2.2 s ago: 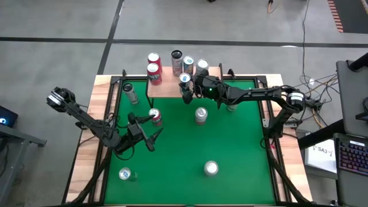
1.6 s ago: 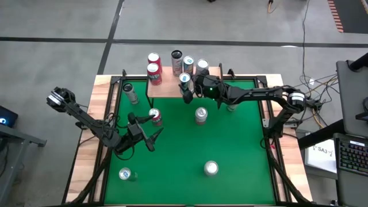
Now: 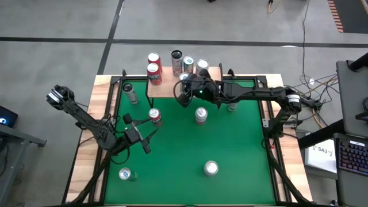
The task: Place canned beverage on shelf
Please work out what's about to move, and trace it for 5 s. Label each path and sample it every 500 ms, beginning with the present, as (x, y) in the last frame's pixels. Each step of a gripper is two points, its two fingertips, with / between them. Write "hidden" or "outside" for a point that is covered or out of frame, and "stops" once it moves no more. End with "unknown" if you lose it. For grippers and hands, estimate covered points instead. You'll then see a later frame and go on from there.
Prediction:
robot's right gripper: (183, 83)/(183, 83) (188, 81)/(188, 81) (187, 84)/(187, 84) (183, 71)/(183, 71) (182, 75)/(182, 75) (183, 77)/(183, 77) (185, 78)/(185, 78) (186, 88)/(186, 88) (190, 83)/(190, 83) (190, 81)/(190, 81) (188, 83)/(188, 83)

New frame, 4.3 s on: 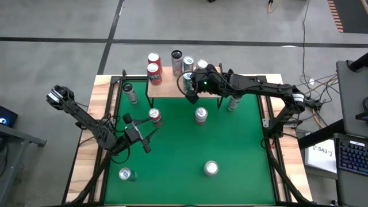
robot's left gripper: (153, 118)/(158, 127) (153, 118)/(158, 127) (153, 118)/(158, 127) (153, 118)/(158, 127) (153, 118)/(158, 127) (156, 124)/(161, 132) (165, 138)/(169, 148) (155, 150)/(159, 161) (151, 158)/(154, 169) (153, 164)/(154, 174) (147, 156)/(149, 166)
robot's right gripper: (190, 81)/(190, 81) (187, 86)/(187, 86) (189, 83)/(189, 83) (188, 81)/(188, 81) (186, 79)/(186, 79) (181, 89)/(181, 89) (178, 104)/(178, 104) (187, 118)/(187, 118) (195, 129)/(195, 129) (196, 132)/(196, 132) (194, 136)/(194, 136)

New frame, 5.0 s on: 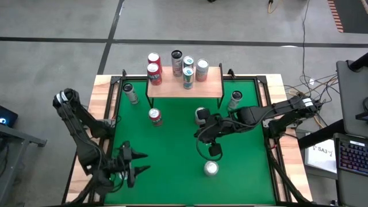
robot's left gripper: (147, 156)/(149, 166) (127, 164)/(131, 171) (119, 166)/(125, 173) (119, 167)/(128, 177) (121, 167)/(130, 178) (123, 157)/(132, 168) (126, 137)/(133, 148) (128, 124)/(136, 135) (130, 120)/(138, 132) (132, 118)/(139, 130) (132, 118)/(139, 129)
robot's right gripper: (194, 136)/(194, 136) (193, 134)/(193, 134) (192, 134)/(192, 134) (189, 134)/(189, 134) (189, 133)/(189, 133) (187, 118)/(187, 118) (199, 117)/(199, 117) (203, 117)/(204, 116) (201, 115)/(209, 106) (198, 116)/(208, 108) (196, 119)/(206, 111)

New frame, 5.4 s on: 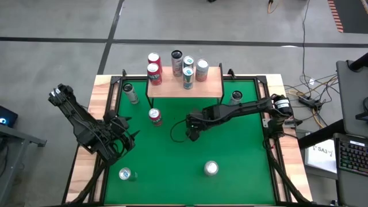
robot's left gripper: (132, 118)/(140, 130) (139, 123)/(147, 134) (152, 136)/(158, 149) (152, 135)/(156, 149) (160, 145)/(159, 158) (152, 134)/(151, 147) (150, 132)/(149, 145) stops
robot's right gripper: (192, 131)/(200, 123) (196, 133)/(201, 121) (201, 132)/(204, 121) (195, 132)/(198, 121) (192, 130)/(195, 119) (188, 128)/(191, 117) (188, 122)/(192, 111) stops

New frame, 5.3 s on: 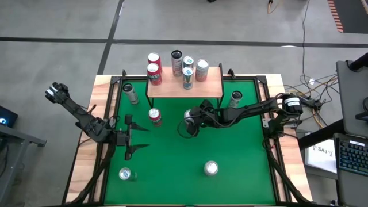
silver can with red markings: (190, 118) (190, 118) (189, 118) (186, 110) (197, 100) (206, 91) (214, 82) stops
robot's left gripper: (150, 131)/(149, 144) (149, 129)/(150, 143) (149, 126)/(150, 139) (149, 125)/(150, 139) (148, 125)/(149, 138) (148, 125)/(149, 138) (148, 125)/(149, 138) (148, 125)/(149, 138) (148, 125)/(149, 138) (151, 128)/(151, 141) (158, 135)/(159, 147)
robot's right gripper: (187, 121)/(193, 112) (187, 120)/(192, 112) (186, 118)/(191, 110) (184, 110)/(189, 102) (195, 99)/(202, 90) (203, 87)/(211, 80) (212, 79)/(220, 73) (211, 82)/(218, 76) (208, 82)/(218, 75) (209, 79)/(219, 72) (207, 77)/(217, 68)

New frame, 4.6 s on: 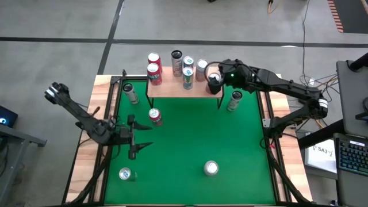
robot's left gripper: (152, 129)/(153, 142) (159, 135)/(159, 148) (161, 137)/(161, 150) (162, 138)/(162, 151) (161, 138)/(162, 150) (161, 137)/(162, 150) (162, 137)/(162, 150) (162, 137)/(163, 150) (162, 137)/(163, 150) (161, 134)/(163, 147) (161, 132)/(163, 145)
robot's right gripper: (209, 78)/(219, 70) (207, 77)/(217, 68) (206, 87)/(214, 76) (209, 98)/(216, 87) (209, 101)/(216, 91) (210, 104)/(216, 95) (213, 101)/(215, 99) (213, 100)/(213, 100) (212, 102)/(212, 102) (211, 102)/(211, 102) (208, 89)/(208, 89)

